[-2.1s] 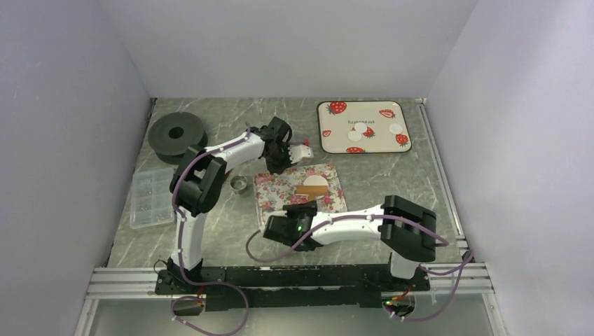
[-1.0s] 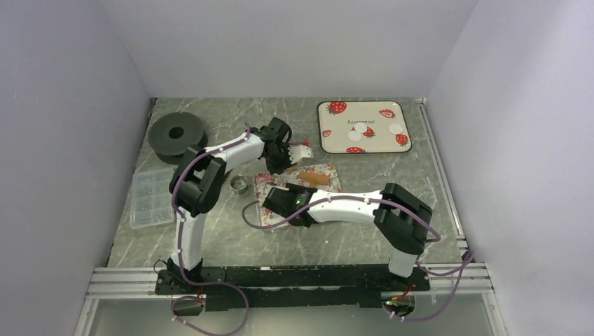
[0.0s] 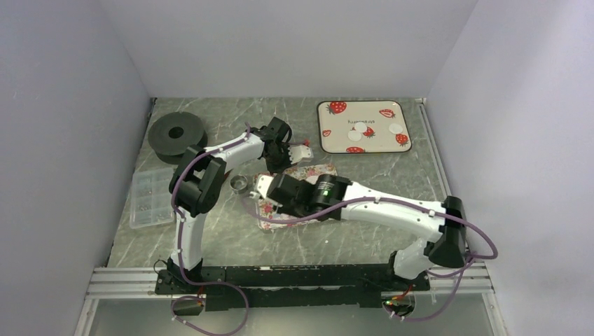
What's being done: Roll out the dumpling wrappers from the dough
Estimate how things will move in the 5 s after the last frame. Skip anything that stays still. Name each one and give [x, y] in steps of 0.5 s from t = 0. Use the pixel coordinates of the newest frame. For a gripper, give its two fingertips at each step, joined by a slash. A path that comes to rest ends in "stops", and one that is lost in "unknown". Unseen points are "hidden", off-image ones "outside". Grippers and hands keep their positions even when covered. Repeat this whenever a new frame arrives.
wooden double-ended roller: hidden hidden [320, 198] [319, 202] [319, 197] [319, 200] [317, 197] [316, 210] [317, 212] [317, 205] [317, 204]
robot's right gripper: [301, 207]/[304, 198] [323, 186]/[325, 177] [326, 199]/[326, 191] [322, 206]/[323, 198] [319, 200]/[320, 192] [318, 196]/[319, 188] [320, 207]/[321, 198] [319, 217]/[319, 207] [320, 213]/[320, 204] stops

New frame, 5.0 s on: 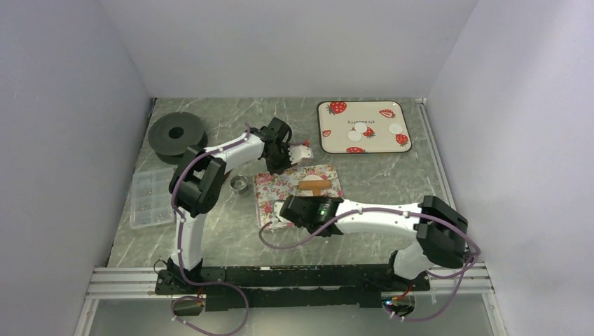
wooden double-ended roller: [317, 204] [320, 214] [321, 216] [320, 214] [320, 220] [319, 212] [317, 204] [316, 200] [317, 202] [317, 205] [315, 197]
robot's right gripper: [323, 209]/[323, 199] [327, 218]/[326, 208] [328, 220]/[328, 210] [325, 217]/[325, 207] [326, 222]/[325, 212] [329, 202]/[331, 192] [318, 186]/[319, 177] [321, 197]/[321, 189] [322, 201]/[322, 193] [322, 206]/[321, 198] [319, 201]/[319, 193]

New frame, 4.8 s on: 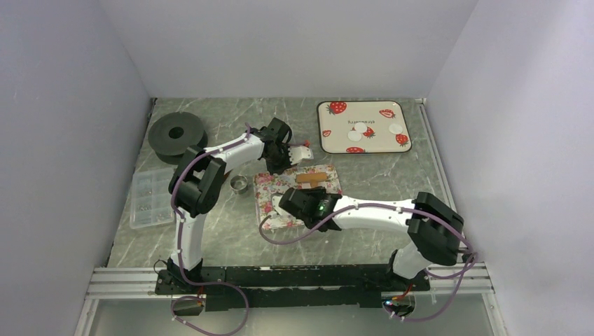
wooden double-ended roller: [315, 197] [315, 198] [316, 199] [318, 202] [319, 206] [320, 207] [320, 205] [320, 202] [322, 209] stops
robot's right gripper: [320, 197]/[319, 189] [322, 201]/[321, 193] [324, 207]/[324, 199] [324, 207]/[323, 199] [323, 198]/[323, 190] [326, 203]/[325, 195] [326, 213]/[325, 205] [326, 204]/[326, 196] [326, 201]/[326, 192] [331, 215]/[330, 206] [330, 217]/[329, 208]

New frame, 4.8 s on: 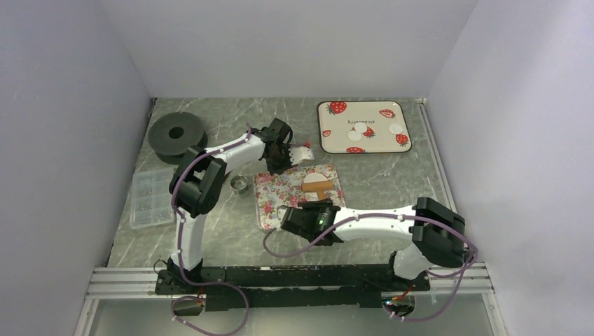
wooden double-ended roller: [322, 206] [326, 216] hidden [323, 186] [319, 192] stops
robot's right gripper: [328, 210]/[328, 201] [336, 210]/[335, 201] [334, 213]/[335, 204] [326, 177]/[326, 168] [324, 189]/[323, 181] [324, 192]/[323, 184] [325, 193]/[324, 185] [326, 194]/[325, 186] [329, 203]/[328, 195] [326, 195]/[326, 187] [326, 193]/[325, 185]

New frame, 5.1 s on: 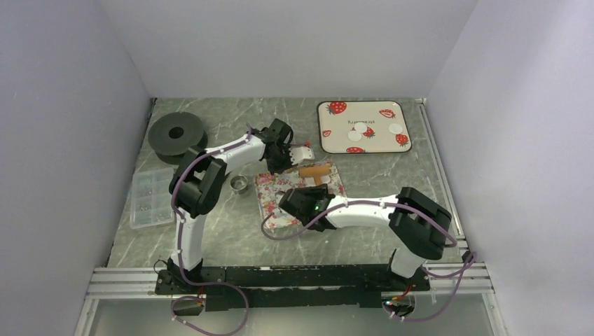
wooden double-ended roller: [319, 191] [321, 193] [323, 197] [325, 202] [325, 202] [324, 202] [324, 201] [324, 201] [322, 198] [293, 193] [282, 206]
robot's left gripper: [281, 175]/[281, 175] [281, 175]/[281, 175] [281, 175]/[281, 175] [281, 175]/[281, 175] [281, 174]/[281, 174] [281, 173]/[281, 173] [274, 173]/[274, 176] [261, 162]/[262, 165] [245, 164]/[246, 167] [227, 160]/[229, 163] [228, 166]/[230, 168]
robot's right gripper: [325, 196]/[325, 187] [330, 203]/[329, 193] [335, 216]/[333, 205] [337, 221]/[335, 209] [336, 207]/[336, 207] [327, 189]/[334, 182] [312, 196]/[327, 191] [318, 206]/[328, 203] [322, 205]/[327, 203] [293, 200]/[298, 198] [280, 212]/[285, 210]

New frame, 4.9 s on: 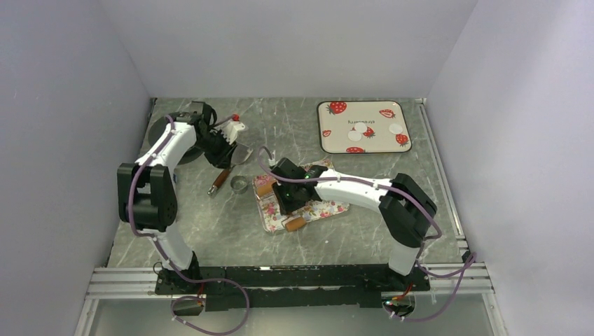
metal ring cutter: [239, 184] [239, 184] [239, 184] [245, 179] [250, 174] [304, 177] [316, 181] stops
robot's left gripper: [228, 165]/[230, 168] [230, 170]/[232, 173] [238, 178]/[240, 182] [240, 184]/[240, 184] [250, 171]/[250, 171] [308, 179]/[308, 179] [315, 177]/[315, 177] [314, 176]/[314, 176] [315, 175]/[316, 177] [316, 174]/[318, 179] [309, 164]/[312, 169]
robot's right gripper: [283, 212]/[288, 210] [274, 215]/[280, 213] [265, 215]/[277, 210] [291, 171]/[306, 169] [325, 164]/[344, 164] [344, 166]/[359, 169] [344, 172]/[355, 175] [345, 173]/[353, 176] [347, 173]/[357, 176] [347, 168]/[358, 171] [344, 162]/[354, 165]

